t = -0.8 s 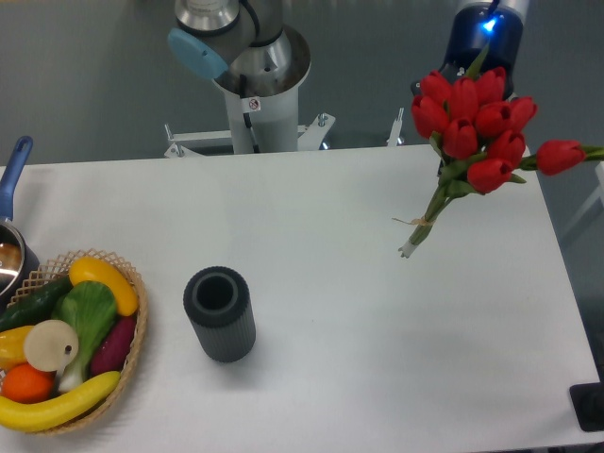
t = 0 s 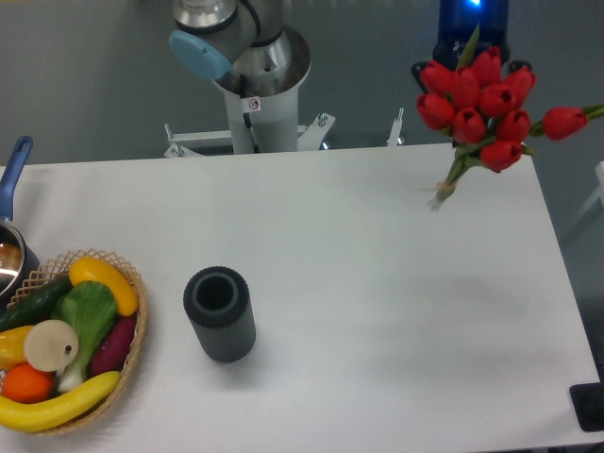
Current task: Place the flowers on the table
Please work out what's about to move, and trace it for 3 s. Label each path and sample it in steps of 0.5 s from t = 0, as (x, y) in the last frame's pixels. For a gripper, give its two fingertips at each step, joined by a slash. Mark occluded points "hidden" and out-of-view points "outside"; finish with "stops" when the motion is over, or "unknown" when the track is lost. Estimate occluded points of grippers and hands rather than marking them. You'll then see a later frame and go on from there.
red tulip bouquet: (481, 113) (459, 163) (437, 213) (415, 262) (411, 279) (408, 296) (404, 313)
robot gripper: (459, 146)/(479, 148) (444, 177)/(462, 179) (428, 207)/(444, 210) (413, 238)/(427, 242) (439, 233)/(471, 237) (466, 228)/(515, 233) (492, 224)/(560, 229)

